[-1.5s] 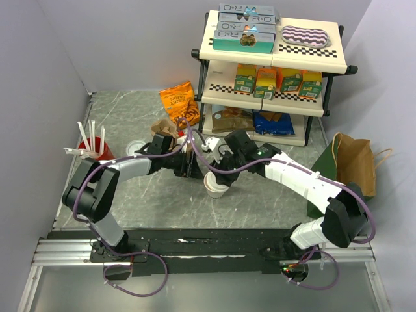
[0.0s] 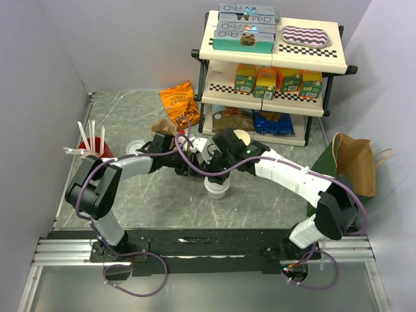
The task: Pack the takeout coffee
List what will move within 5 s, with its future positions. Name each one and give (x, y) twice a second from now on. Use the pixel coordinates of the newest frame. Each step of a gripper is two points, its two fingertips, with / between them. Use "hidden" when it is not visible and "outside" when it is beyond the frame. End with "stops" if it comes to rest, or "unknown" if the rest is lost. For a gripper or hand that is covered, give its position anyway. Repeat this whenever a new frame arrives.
robot's left gripper: (198, 176)/(206, 177) (197, 174)/(205, 174) (199, 175)/(204, 176) (203, 182)/(208, 183) (206, 185)/(212, 184) (208, 182)/(215, 180) (209, 180)/(216, 178) (209, 181)/(216, 178) (210, 181)/(215, 177) (209, 180)/(214, 177) (210, 177)/(214, 174)
robot's right gripper: (210, 181)/(213, 172) (208, 181)/(212, 171) (209, 181)/(213, 172) (210, 180)/(215, 171) (211, 179)/(216, 171) (217, 172)/(224, 164) (224, 180)/(232, 175) (226, 180)/(232, 180) (228, 180)/(231, 182) stops

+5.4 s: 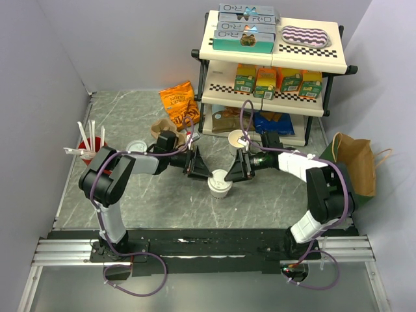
open paper cup: (239, 143) (239, 143) (239, 143) (239, 143) (239, 143) (239, 143) (232, 144) (225, 144) stops
robot's left gripper: (208, 178)/(212, 176) (207, 180)/(212, 177) (206, 179)/(210, 175) (205, 182)/(209, 177) (206, 184)/(208, 178) (206, 184)/(209, 177) (206, 182)/(209, 177) (207, 180)/(210, 175) (209, 176)/(213, 171) (205, 171)/(210, 167) (204, 178)/(209, 177)
robot's right gripper: (224, 179)/(229, 181) (221, 176)/(226, 178) (218, 174)/(224, 176) (219, 176)/(225, 176) (219, 178)/(225, 178) (220, 178)/(224, 180) (221, 177)/(223, 180) (220, 178)/(224, 180) (219, 177)/(225, 179) (218, 174)/(224, 176) (217, 172)/(223, 175)

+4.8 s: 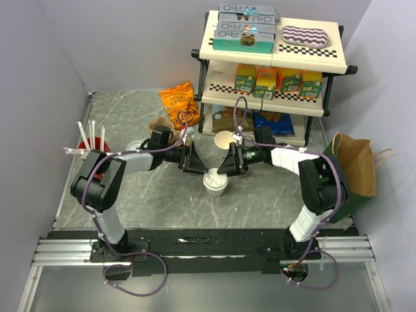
white lidded coffee cup: (215, 182) (215, 182) (215, 182) (215, 182) (216, 181) (217, 180) (217, 180) (213, 180) (201, 165) (196, 158) (195, 158)
robot's left gripper: (203, 173)/(208, 171) (204, 181)/(209, 181) (205, 183)/(209, 182) (205, 184)/(210, 181) (205, 181)/(210, 180) (204, 170)/(212, 172) (193, 147)/(201, 155) (172, 133)/(182, 142) (162, 134)/(174, 141) (161, 139)/(172, 145) (161, 142)/(173, 144)
robot's right gripper: (217, 172)/(223, 175) (217, 172)/(223, 175) (216, 173)/(220, 177) (216, 173)/(220, 177) (217, 173)/(223, 175) (219, 174)/(227, 174) (227, 181)/(233, 166) (222, 197)/(222, 177) (200, 175)/(205, 158) (196, 169)/(203, 156) (195, 169)/(201, 157)

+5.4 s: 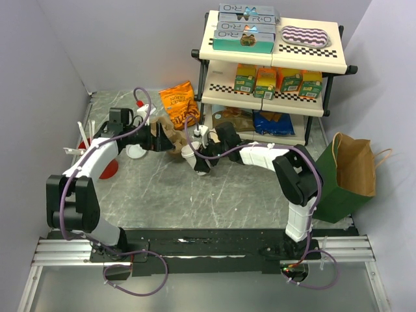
white lidded coffee cup: (194, 158) (191, 152) (190, 154) (192, 154) (195, 155) (201, 155) stops
robot's left gripper: (163, 145)/(175, 147) (169, 137)/(180, 137) (179, 136)/(190, 136) (181, 145)/(190, 142) (183, 146)/(192, 144) (185, 146)/(194, 143) (179, 140)/(190, 140) (160, 130)/(175, 132) (154, 122)/(171, 127) (159, 124)/(170, 129) (160, 124)/(170, 130)
robot's right gripper: (194, 169)/(201, 157) (190, 165)/(196, 153) (189, 164)/(196, 152) (190, 167)/(199, 153) (193, 167)/(203, 152) (198, 166)/(208, 151) (198, 164)/(208, 148) (200, 160)/(211, 145) (213, 147)/(226, 130) (233, 152)/(246, 131) (242, 154)/(256, 134)

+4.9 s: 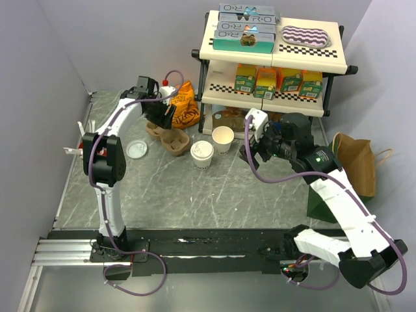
brown cardboard cup carrier: (168, 137) (168, 137) (168, 137) (168, 137) (168, 137) (168, 136) (167, 130) (166, 129) (167, 135) stops
robot's left gripper: (160, 122)/(171, 128) (161, 128)/(171, 135) (164, 131)/(173, 138) (163, 127)/(172, 135) (165, 129)/(173, 135) (166, 131)/(171, 135) (165, 123)/(170, 127) (163, 128)/(169, 130) (164, 131)/(170, 134) (162, 133)/(171, 137) (164, 135)/(170, 138)
robot's right gripper: (240, 155)/(254, 135) (246, 151)/(262, 133) (248, 151)/(264, 133) (249, 151)/(265, 133) (249, 151)/(266, 133) (249, 152)/(266, 135) (249, 153)/(265, 136) (246, 155)/(262, 138) stops

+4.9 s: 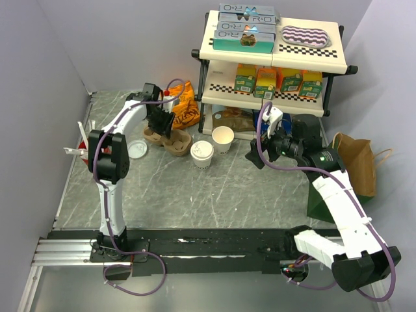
brown cardboard cup carrier: (168, 138) (166, 135) (166, 132) (169, 136) (170, 136) (170, 136) (170, 136) (170, 136) (168, 135) (166, 132) (164, 129)
robot's left gripper: (164, 135)/(170, 138) (163, 129)/(169, 131) (163, 129)/(168, 131) (159, 120)/(170, 126) (165, 125)/(163, 140) (169, 124)/(164, 135) (171, 125)/(165, 134) (172, 131)/(167, 139) (170, 132)/(166, 137) (166, 125)/(165, 131) (164, 116)/(162, 122)
robot's right gripper: (246, 155)/(262, 139) (246, 155)/(262, 139) (246, 155)/(262, 140) (246, 155)/(262, 140) (247, 157)/(263, 141) (250, 158)/(266, 143) (253, 156)/(270, 143) (254, 156)/(271, 143) (255, 155)/(272, 142) (255, 155)/(272, 142) (257, 151)/(275, 139)

